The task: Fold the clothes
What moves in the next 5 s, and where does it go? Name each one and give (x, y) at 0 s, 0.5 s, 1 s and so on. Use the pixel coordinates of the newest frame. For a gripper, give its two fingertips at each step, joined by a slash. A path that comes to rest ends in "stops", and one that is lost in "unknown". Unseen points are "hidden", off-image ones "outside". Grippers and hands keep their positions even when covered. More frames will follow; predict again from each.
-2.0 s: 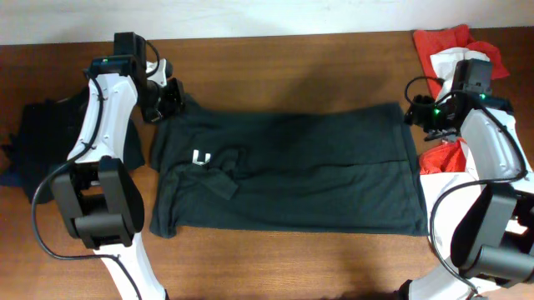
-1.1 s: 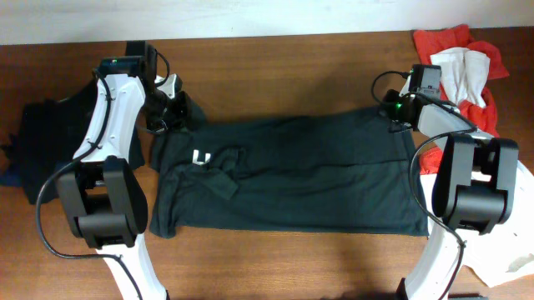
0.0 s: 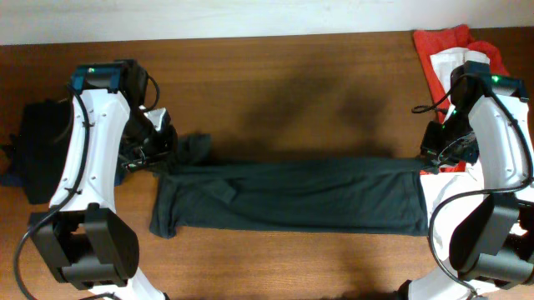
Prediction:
robot's left gripper: (172, 173)/(172, 173) (167, 205)/(171, 204) (165, 177)/(185, 172) (180, 148)/(199, 147) (191, 157)/(191, 157) (166, 169)/(169, 167) (196, 158)/(201, 158) (182, 167)/(185, 166) (192, 161)/(208, 160) (158, 181)/(158, 181) (152, 211)/(158, 208)
robot's right gripper: (436, 165)/(436, 165) (419, 198)/(436, 203) (399, 183)/(418, 190) (382, 188)/(401, 195) stops

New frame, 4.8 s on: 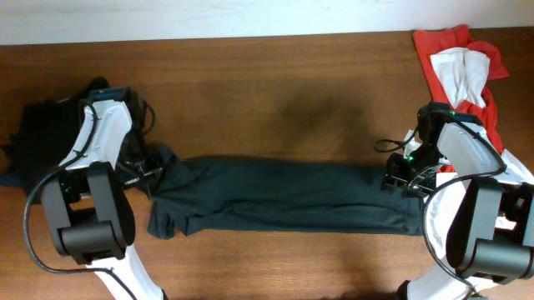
robot's left gripper: (151, 196)/(151, 196) (135, 189)/(160, 179) (147, 190)/(160, 185) (136, 194)/(139, 193) (119, 186)/(138, 173) (148, 183)/(168, 174) (184, 210)/(204, 201) (159, 188)/(182, 175) (156, 190)/(180, 177) stops
robot's right gripper: (382, 188)/(401, 195) (382, 188)/(401, 195) (382, 188)/(401, 195) (382, 188)/(402, 195) (380, 191)/(407, 201) (396, 178)/(430, 191) (395, 184)/(430, 198) (392, 194)/(430, 207) (419, 197)/(422, 199) (423, 199)/(427, 201) (444, 185)/(457, 201)

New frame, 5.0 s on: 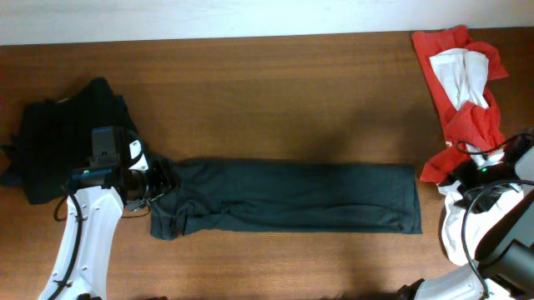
dark green T-shirt: (282, 197) (282, 197) (281, 197) (285, 193) (265, 195) (261, 195) stops
robot's left gripper: (156, 193)/(180, 180) (156, 194)/(180, 180) (156, 196)/(181, 182) (156, 196)/(181, 182) (154, 197)/(180, 182) (154, 197)/(180, 182) (154, 198)/(181, 183) (156, 203)/(185, 190) stops
robot's right gripper: (438, 185)/(454, 204) (396, 194)/(428, 214) (401, 206)/(402, 206) (411, 181)/(412, 181) (326, 183)/(326, 183) (307, 186)/(311, 185) (287, 189)/(317, 182) (309, 187)/(341, 184) (285, 215)/(311, 207) (300, 215)/(300, 215) (294, 222)/(297, 221)

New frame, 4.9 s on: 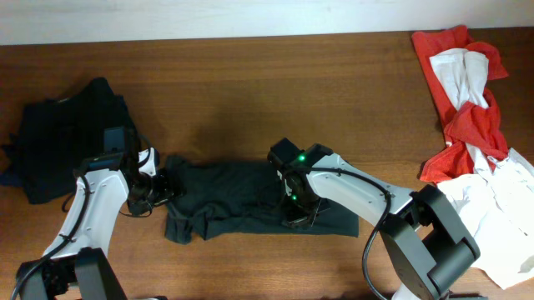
dark green T-shirt: (260, 198) (260, 198) (265, 198) (248, 191) (225, 186) (253, 200) (254, 198) stops
robot's left gripper: (157, 204)/(186, 192) (156, 201)/(186, 189) (175, 204)/(197, 198) (177, 194)/(178, 194) (191, 161)/(192, 161) (256, 193)/(257, 194) (247, 133)/(265, 137) (185, 135)/(207, 132) (213, 175)/(233, 173) (212, 186)/(232, 183) (213, 186)/(232, 184)
robot's right gripper: (297, 222)/(298, 222) (293, 227)/(308, 220) (328, 195)/(350, 194) (379, 185)/(402, 190) (385, 185)/(408, 190) (385, 185)/(408, 190) (364, 182)/(389, 187) (281, 173)/(304, 162) (298, 178)/(308, 175) (298, 162)/(320, 161) (268, 164)/(285, 162)

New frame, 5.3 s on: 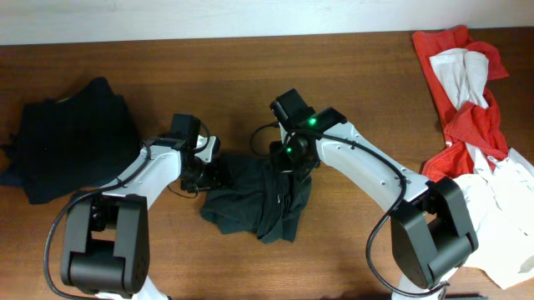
robot's left gripper: (213, 186)/(233, 184) (213, 186)/(233, 184) (213, 186)/(233, 184) (213, 186)/(233, 184) (213, 186)/(233, 184) (213, 186)/(233, 184) (213, 186)/(233, 184) (213, 186)/(233, 184) (210, 190)/(230, 188) (224, 141)/(244, 142) (210, 206)/(225, 206)
robot's right gripper: (282, 167)/(282, 167) (266, 170)/(286, 175) (267, 159)/(277, 164) (292, 175)/(292, 175) (331, 195)/(348, 197) (264, 214)/(280, 210) (269, 213)/(283, 213) (321, 201)/(330, 201) (307, 200)/(317, 199) (275, 220)/(283, 219) (308, 205)/(321, 202)

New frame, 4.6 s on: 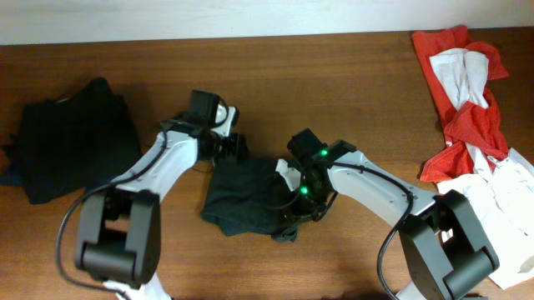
dark green T-shirt: (255, 197) (257, 206) (259, 216) (262, 223) (240, 196) (173, 153) (87, 124) (80, 126) (78, 131) (76, 135) (75, 135)
robot's left gripper: (227, 150)/(247, 152) (210, 211)/(225, 210) (202, 157)/(231, 156) (251, 186)/(271, 188) (262, 200)/(263, 200) (139, 109)/(140, 109) (55, 104)/(56, 104) (33, 128)/(54, 115) (29, 77)/(69, 60) (166, 131)/(206, 133) (154, 147)/(197, 149)
robot's right gripper: (277, 225)/(285, 223) (312, 197)/(328, 195) (336, 169)/(359, 170) (337, 175)/(362, 176) (343, 177)/(368, 177) (363, 173)/(389, 176) (363, 173)/(389, 176) (364, 174)/(389, 177) (352, 172)/(391, 178) (356, 185)/(394, 196) (373, 181)/(414, 190)

